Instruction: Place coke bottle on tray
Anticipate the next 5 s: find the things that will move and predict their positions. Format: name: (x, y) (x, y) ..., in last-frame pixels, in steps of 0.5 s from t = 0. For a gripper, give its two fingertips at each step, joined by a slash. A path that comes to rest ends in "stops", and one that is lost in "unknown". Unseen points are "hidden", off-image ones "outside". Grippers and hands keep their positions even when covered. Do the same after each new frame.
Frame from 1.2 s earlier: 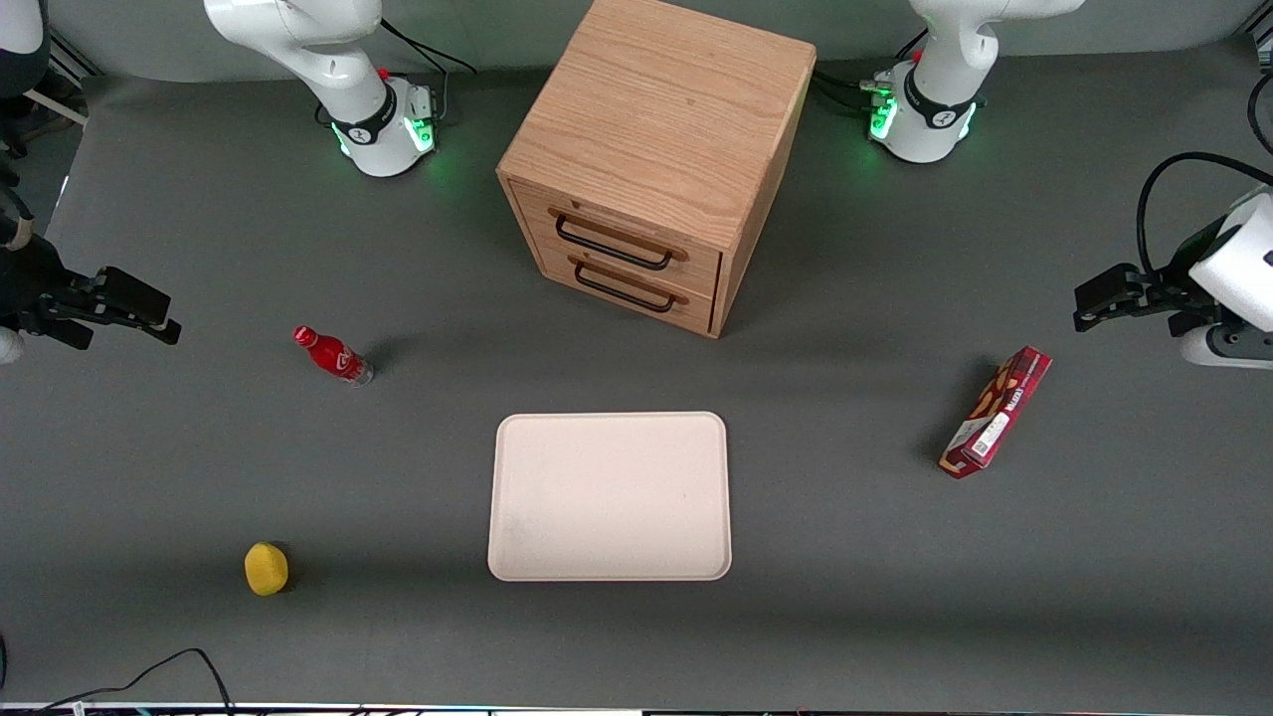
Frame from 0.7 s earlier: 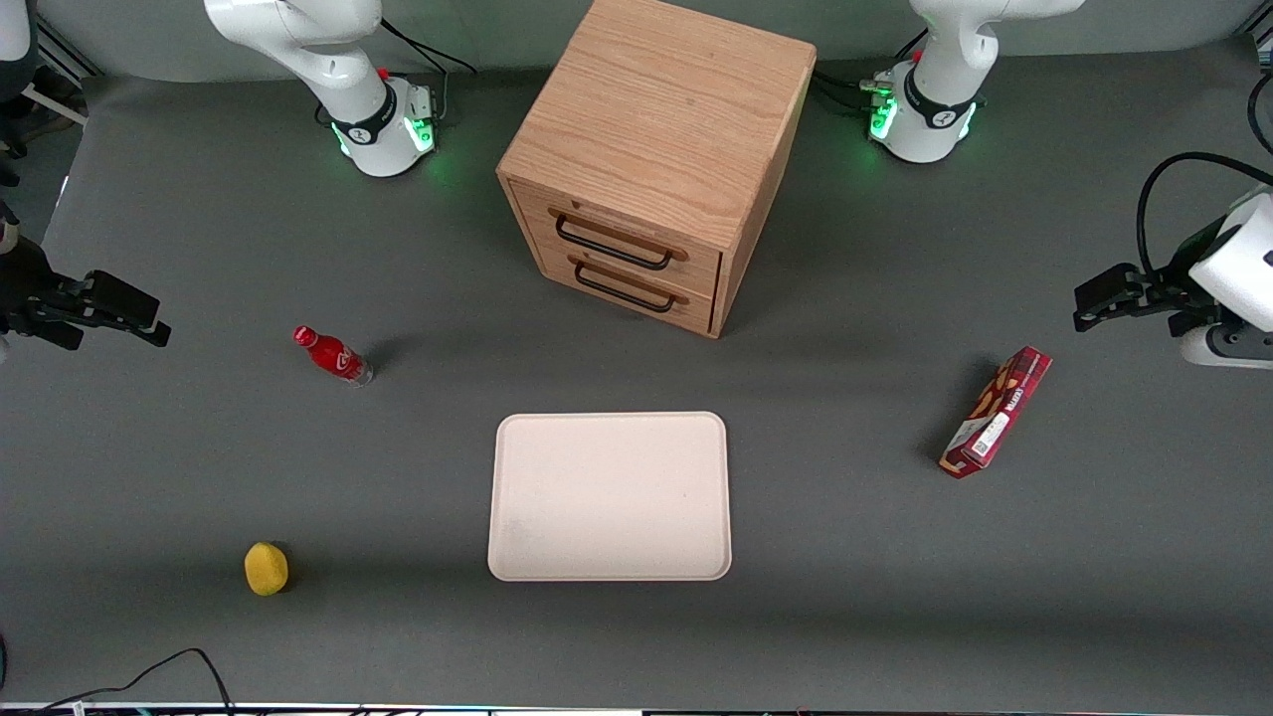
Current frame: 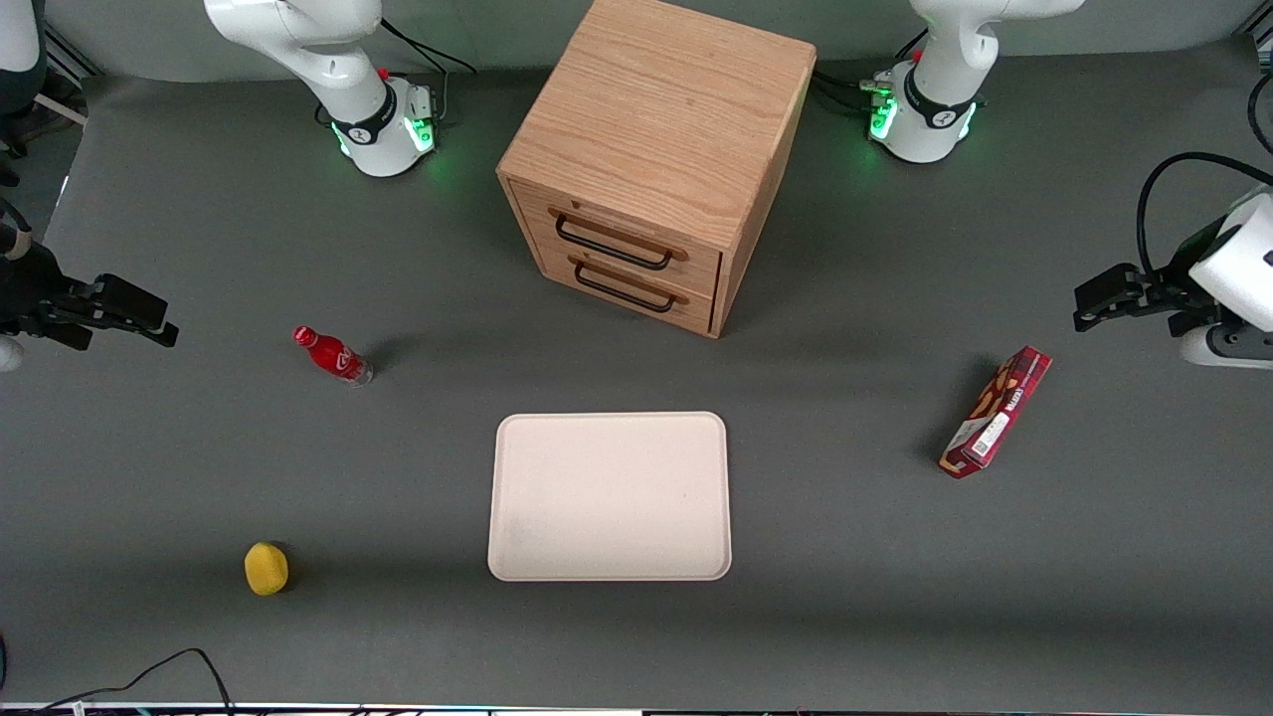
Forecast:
red coke bottle: (334, 356) (334, 356) (334, 356) (334, 356) (334, 356) (334, 356) (334, 356) (334, 356) (338, 358) (364, 373) (424, 421)
gripper: (94, 342)/(173, 339) (110, 342)/(188, 339) (113, 343)/(190, 340) (195, 340)/(263, 335) (256, 323)/(317, 315) (268, 329)/(319, 321) (265, 336)/(308, 328) (287, 340)/(321, 333) (300, 343)/(318, 339) (326, 346)/(345, 342) (386, 414)/(408, 410)

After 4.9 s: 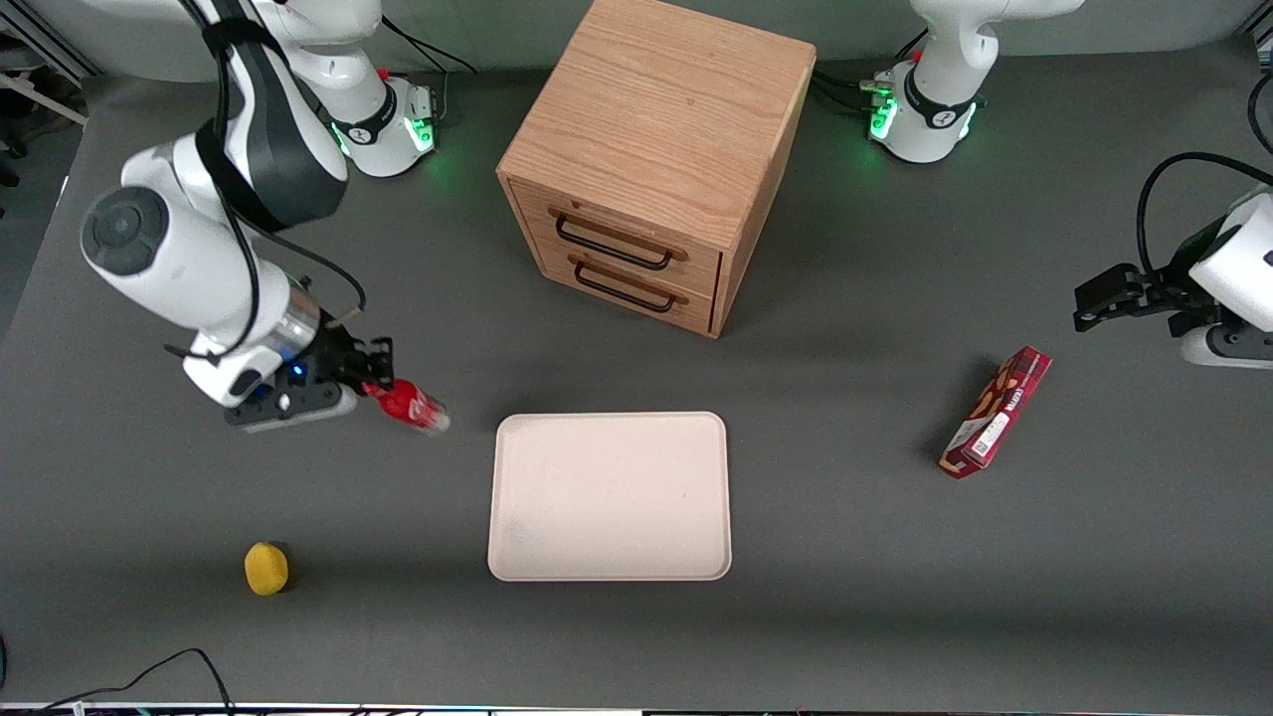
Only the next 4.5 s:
red coke bottle: (408, 406) (471, 466) (499, 495) (508, 509) stops
gripper: (369, 392)/(391, 388) (451, 457)/(473, 453) (476, 483)/(497, 480) (487, 501)/(508, 498) (473, 507)/(520, 500) (348, 490)/(420, 489) (237, 420)/(310, 427) (176, 358)/(254, 366) (88, 338)/(174, 338) (70, 332)/(157, 327)

